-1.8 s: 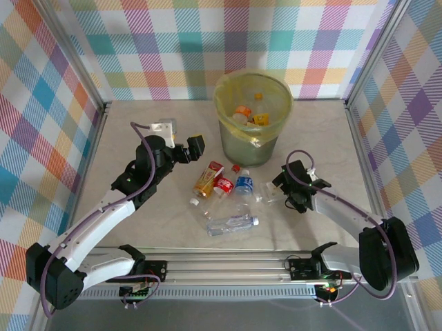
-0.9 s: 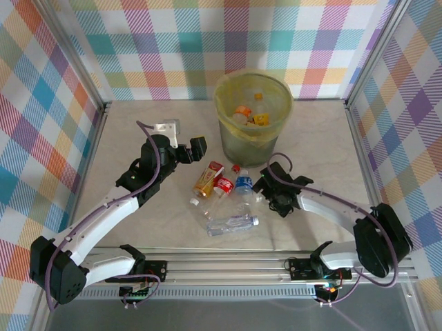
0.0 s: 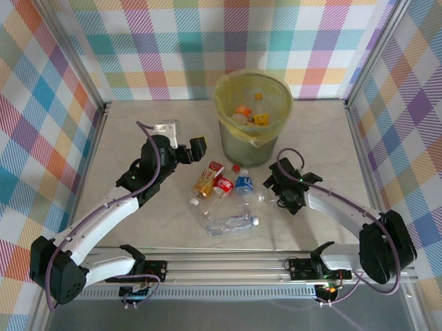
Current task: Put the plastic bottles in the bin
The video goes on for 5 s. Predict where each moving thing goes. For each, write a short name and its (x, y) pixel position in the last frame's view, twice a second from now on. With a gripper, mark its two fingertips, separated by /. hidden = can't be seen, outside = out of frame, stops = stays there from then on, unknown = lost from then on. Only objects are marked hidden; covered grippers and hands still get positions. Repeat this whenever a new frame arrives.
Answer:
clear square bottle with white label: (276, 192) (276, 192) (276, 188) (277, 184) (276, 181) (274, 181) hidden hidden (269, 86) (263, 91) (259, 97)
robot's left gripper: (176, 138)/(201, 138) (177, 139)/(201, 138) (177, 139)/(202, 138) (177, 139)/(202, 139) (178, 140)/(203, 140) (179, 140)/(203, 140) (179, 140)/(203, 140) (176, 140)/(201, 139) (174, 144)/(199, 142) (170, 146)/(195, 143) (170, 148)/(194, 144)
robot's right gripper: (271, 185)/(289, 203) (273, 185)/(291, 203) (276, 176)/(293, 193) (276, 156)/(294, 171) (268, 172)/(289, 184) (266, 179)/(288, 190) (272, 178)/(290, 185) (292, 156)/(312, 164) (274, 96)/(296, 99) (250, 96)/(268, 95) (251, 103)/(272, 101)

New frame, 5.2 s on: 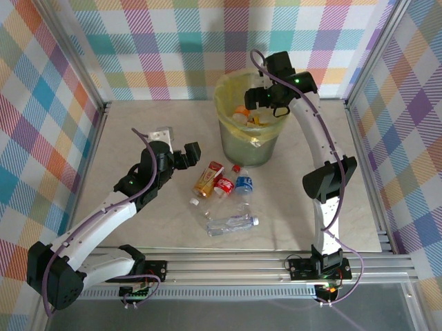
clear square bottle with white label: (259, 99) (251, 119) stops
amber bottle with red and gold label: (207, 181) (207, 181) (207, 181) (207, 181) (205, 180) (200, 177) (196, 174) (190, 156) (197, 113) (225, 80) (232, 87)
robot's left gripper: (170, 148)/(194, 144) (169, 155)/(194, 152) (179, 167)/(202, 169) (190, 177)/(210, 179) (193, 178)/(213, 180) (188, 177)/(205, 177) (188, 172)/(201, 170) (180, 154)/(193, 152) (185, 108)/(198, 108) (225, 73)/(237, 75) (241, 80)/(251, 83)
robot's right gripper: (251, 103)/(275, 100) (251, 102)/(276, 99) (264, 92)/(293, 92) (282, 122)/(311, 126) (285, 127)/(314, 134) (284, 130)/(311, 137) (282, 132)/(309, 139) (282, 136)/(308, 144) (282, 139)/(308, 148) (283, 140)/(309, 149) (285, 141)/(311, 151)

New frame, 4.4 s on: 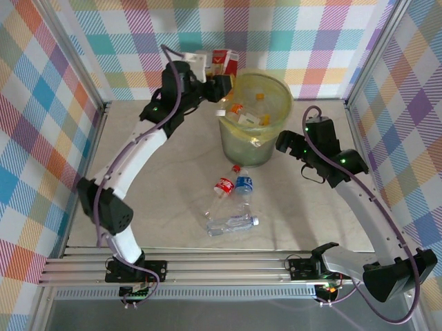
amber bottle with red and gold label: (224, 79) (231, 85) (238, 92) (243, 96) (243, 97) (247, 101) (254, 104) (257, 102) stops
robot's left gripper: (218, 76)/(230, 78) (241, 75)/(252, 79) (240, 89)/(252, 94) (236, 90)/(256, 98) (236, 83)/(257, 92) (248, 84)/(266, 91) (251, 84)/(271, 90) (233, 63)/(257, 72) (193, 96)/(220, 101) (162, 148)/(188, 145) (161, 169)/(185, 163)
robot's right gripper: (283, 140)/(309, 149) (285, 141)/(311, 151) (287, 142)/(313, 152) (287, 142)/(313, 153) (287, 142)/(313, 153) (288, 143)/(314, 154) (289, 146)/(314, 157) (281, 156)/(306, 165) (263, 175)/(289, 179) (238, 190)/(263, 192) (237, 194)/(258, 196)

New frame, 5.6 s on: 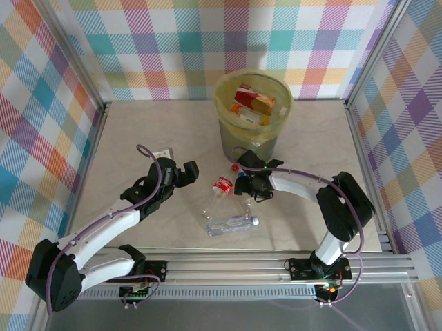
blue-label water bottle: (244, 189) (247, 187) (259, 185) hidden (262, 103) (254, 102) (250, 110) (249, 114) stops
red-label cola bottle: (220, 190) (222, 191) (222, 191) (222, 191) (222, 191) (222, 191) (222, 191) (222, 191) (222, 191) (220, 190) (215, 182)
robot's left gripper: (169, 171)/(192, 165) (170, 171)/(193, 165) (171, 169)/(194, 163) (173, 168)/(196, 164) (181, 167)/(203, 164) (183, 166)/(205, 163) (186, 165)/(208, 163) (198, 170)/(219, 174) (209, 179)/(230, 187) (210, 186)/(230, 195) (205, 186)/(222, 193)
robot's right gripper: (240, 191)/(258, 193) (242, 192)/(256, 194) (266, 189)/(281, 190) (285, 143)/(302, 144) (253, 114)/(267, 105) (254, 108)/(265, 98) (251, 114)/(268, 99) (251, 110)/(273, 94) (276, 109)/(306, 105) (291, 119)/(322, 121) (290, 123)/(321, 126)

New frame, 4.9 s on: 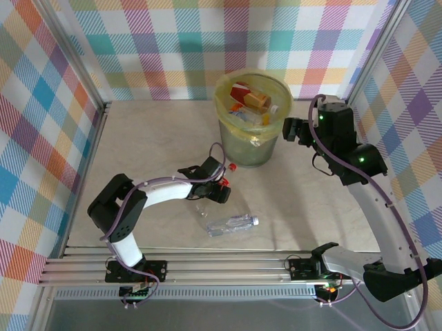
red-label cola bottle: (215, 188) (214, 156) (213, 123) (224, 89) (250, 77) (254, 94) (258, 107) (257, 106) (256, 106) (255, 105) (253, 102)
robot's left gripper: (206, 186)/(224, 194) (199, 182)/(212, 188) (182, 147)/(196, 152) (215, 87)/(228, 99) (244, 70)/(254, 84) (250, 88)/(257, 105) (247, 85)/(259, 111) (241, 78)/(255, 105) (201, 69)/(228, 85) (188, 84)/(216, 90) (194, 95)/(220, 98)
robot's right gripper: (291, 122)/(322, 125) (291, 126)/(321, 129) (289, 129)/(318, 133) (287, 129)/(315, 136) (297, 131)/(325, 140) (306, 129)/(336, 140) (300, 123)/(331, 132) (292, 119)/(316, 124) (290, 107)/(306, 112) (281, 101)/(295, 106) (277, 96)/(290, 101)

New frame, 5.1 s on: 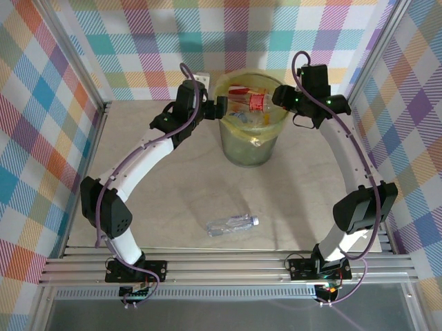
clear bottle with white cap: (232, 225) (232, 225) (232, 225) (232, 225) (232, 225) (235, 217) (238, 209) (240, 197) (241, 182) (242, 168) (249, 131)
robot's left gripper: (194, 95)/(220, 98) (189, 100)/(217, 104) (200, 155)/(219, 173) (213, 199)/(227, 222) (213, 212)/(226, 233) (213, 212)/(223, 227) (218, 210)/(225, 220) (223, 192)/(231, 202) (222, 174)/(231, 184) (227, 165)/(236, 175) (221, 152)/(241, 173)
robot's right gripper: (277, 96)/(290, 101) (276, 89)/(297, 95) (286, 116)/(312, 124) (295, 135)/(322, 144) (295, 136)/(321, 146) (295, 136)/(321, 146) (294, 138)/(320, 148) (276, 153)/(296, 161) (255, 147)/(269, 152) (244, 150)/(254, 153) (247, 128)/(256, 130)

